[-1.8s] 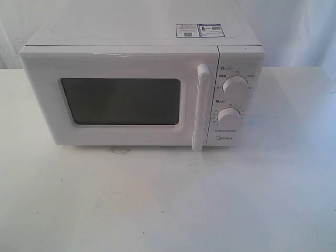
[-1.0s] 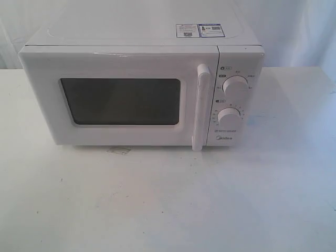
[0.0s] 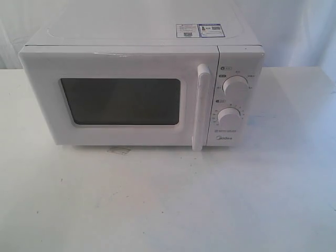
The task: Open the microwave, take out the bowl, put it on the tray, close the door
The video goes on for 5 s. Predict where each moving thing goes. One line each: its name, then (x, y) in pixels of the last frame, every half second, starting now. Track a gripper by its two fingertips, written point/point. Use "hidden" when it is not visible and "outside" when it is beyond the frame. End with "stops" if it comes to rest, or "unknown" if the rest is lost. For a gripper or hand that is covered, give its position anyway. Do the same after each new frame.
robot's right gripper: outside outside outside outside (301, 154)/(301, 154) (251, 164)/(251, 164) (248, 167)/(248, 167) (247, 167)/(247, 167) (232, 165)/(256, 155) (222, 154)/(244, 146) (204, 135)/(222, 115)

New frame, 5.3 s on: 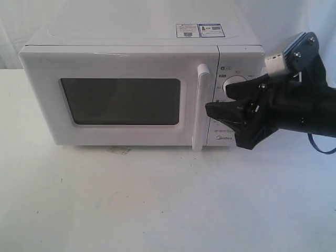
white microwave door: (120, 96) (120, 96) (120, 96) (119, 98) (119, 105) (118, 106) (116, 112) (113, 122) (100, 129) (70, 140) (40, 152)
robot's right gripper: (205, 111)/(224, 92) (193, 102)/(212, 85) (180, 105)/(194, 93) (179, 108)/(192, 94) (177, 119)/(180, 113) (171, 121)/(183, 107) (191, 150)/(202, 137) (229, 118)/(229, 118) (195, 120)/(195, 120) (187, 126)/(187, 126) (148, 146)/(148, 146)

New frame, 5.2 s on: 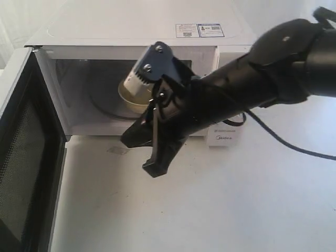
cream bowl: (145, 93) hidden hidden hidden (145, 93) hidden (152, 97) (168, 127) (183, 158) hidden (300, 167)
robot's right gripper: (125, 143)/(125, 143) (121, 120)/(122, 119) (113, 128)/(118, 97) (125, 122)/(129, 93) (128, 129)/(134, 102) (135, 122)/(141, 100) (137, 115)/(138, 113) (112, 150)/(113, 148) (162, 180)/(163, 177) (210, 188)/(211, 186) (264, 174)/(266, 172)

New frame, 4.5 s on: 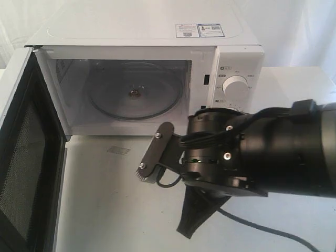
robot's right gripper: (210, 188)/(211, 186) (264, 174)/(266, 172) (276, 171)/(278, 170) (270, 166)/(272, 165) (270, 175)/(272, 174) (267, 174)/(274, 170) (253, 153)/(270, 147) (294, 114)/(294, 114) (299, 116)/(299, 116) (305, 103)/(305, 103) (282, 108)/(282, 108)

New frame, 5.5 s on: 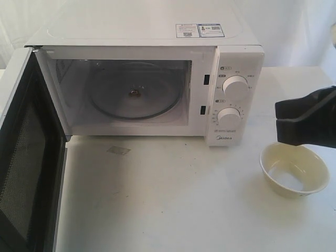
white microwave door: (28, 156) (28, 156) (31, 157) (42, 159) (120, 98) (118, 105) (118, 106) (119, 101) (120, 98) stops
robot's right gripper: (279, 110)/(279, 110) (277, 114)/(277, 114) (280, 91)/(280, 91) (321, 55)/(321, 55) (289, 89)/(289, 89) (152, 102)/(152, 102) (161, 82)/(161, 82) (180, 75)/(180, 75) (172, 78)/(172, 78) (176, 74)/(176, 74) (191, 64)/(191, 64)

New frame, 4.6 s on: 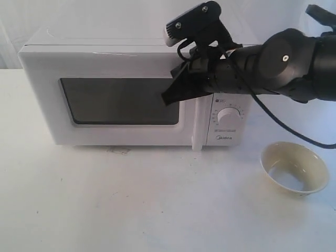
robot's right gripper: (177, 74)/(177, 74) (200, 68)/(200, 68) (240, 20)/(240, 20) (245, 14)/(245, 14) (294, 31)/(294, 31) outside outside outside outside outside outside

